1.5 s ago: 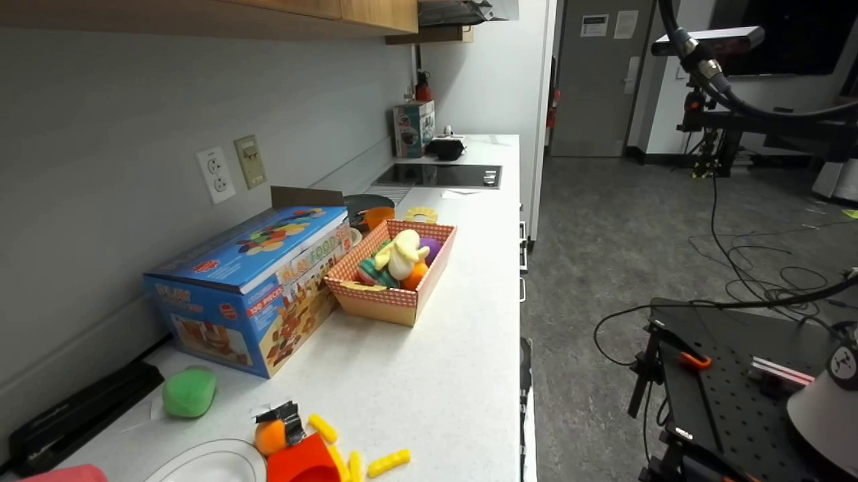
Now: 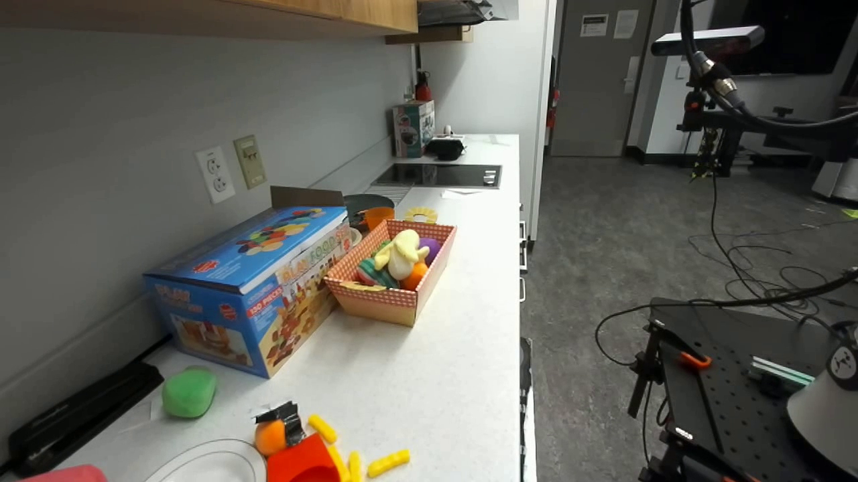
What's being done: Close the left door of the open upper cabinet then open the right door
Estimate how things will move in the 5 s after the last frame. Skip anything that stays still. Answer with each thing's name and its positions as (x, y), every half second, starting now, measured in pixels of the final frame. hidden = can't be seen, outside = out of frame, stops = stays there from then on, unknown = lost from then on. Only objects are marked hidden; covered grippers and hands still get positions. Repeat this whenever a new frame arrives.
wooden cabinet door: (379, 13) (384, 13) (388, 13) (395, 13) (416, 13) (436, 13) (450, 13) (450, 13) (450, 13) (457, 13) (470, 12)

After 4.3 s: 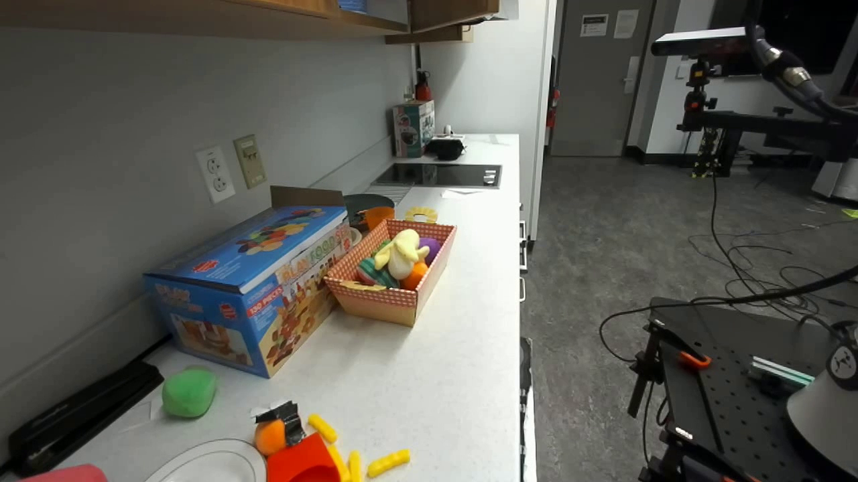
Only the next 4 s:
wooden cabinet door: (450, 13) (464, 13) (481, 12) (497, 12) stops

